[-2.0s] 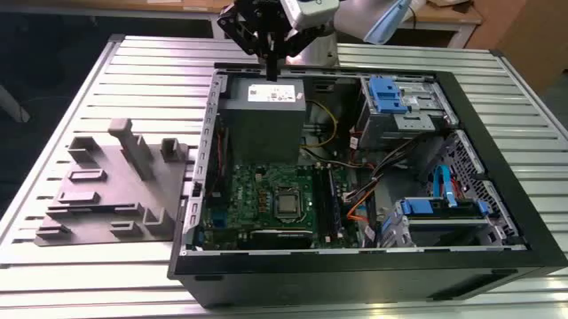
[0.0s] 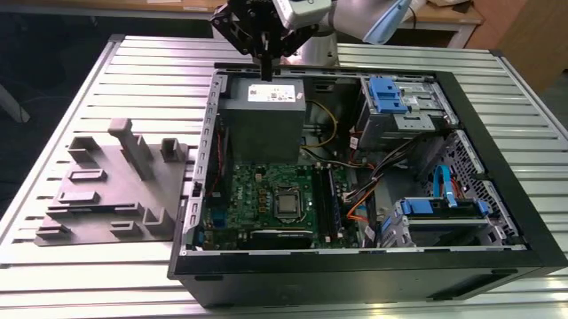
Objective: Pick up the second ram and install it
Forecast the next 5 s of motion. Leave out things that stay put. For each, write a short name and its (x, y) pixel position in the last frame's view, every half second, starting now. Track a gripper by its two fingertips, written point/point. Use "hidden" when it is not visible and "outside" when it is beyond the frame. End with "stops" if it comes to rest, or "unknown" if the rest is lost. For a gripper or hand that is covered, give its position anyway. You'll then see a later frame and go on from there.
gripper: (266, 82)/(266, 82) (260, 83)/(260, 83) (254, 83)/(254, 83) (247, 83)/(247, 83) (243, 83)/(243, 83) (240, 83)/(240, 83) (237, 83)/(237, 83) (233, 83)/(233, 83) (229, 84)/(229, 84) (224, 84)/(224, 84) (219, 84)/(219, 84)

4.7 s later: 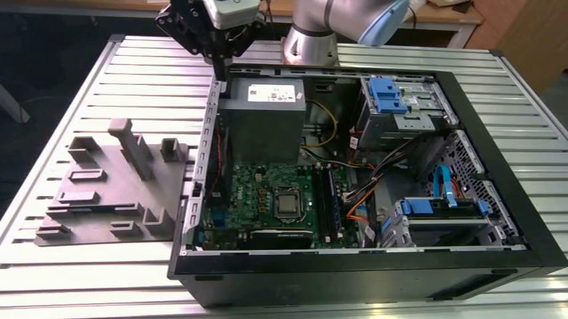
gripper: (222, 84)/(222, 84) (218, 84)/(218, 84) (218, 84)/(218, 84) (218, 84)/(218, 84) (218, 84)/(218, 84) (217, 84)/(217, 84) (212, 84)/(212, 84) (205, 84)/(205, 84) (199, 85)/(199, 85) (191, 85)/(191, 85) (184, 85)/(184, 85)

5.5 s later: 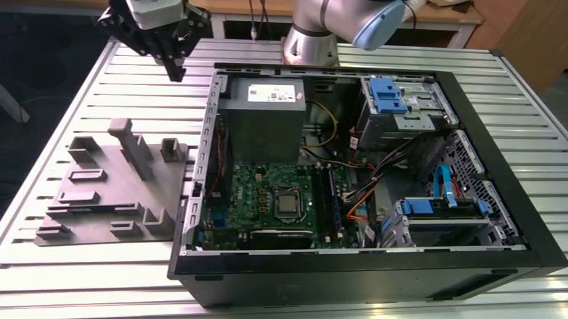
gripper: (177, 86)/(177, 86) (169, 86)/(169, 86) (158, 87)/(158, 87) (147, 88)/(147, 88) (136, 90)/(136, 90) (128, 93)/(128, 93) (121, 96)/(121, 96) (114, 99)/(114, 99) (112, 103)/(112, 103) (110, 109)/(110, 109) (106, 114)/(106, 114)

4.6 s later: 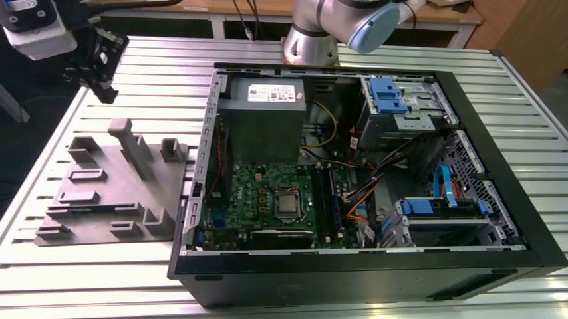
gripper: (110, 110)/(110, 110) (105, 115)/(105, 115) (98, 119)/(98, 119) (92, 123)/(92, 123) (88, 128)/(88, 128) (84, 134)/(84, 134) (81, 141)/(81, 141) (79, 148)/(79, 148) (77, 155)/(77, 155) (77, 160)/(77, 160) (76, 165)/(76, 165)

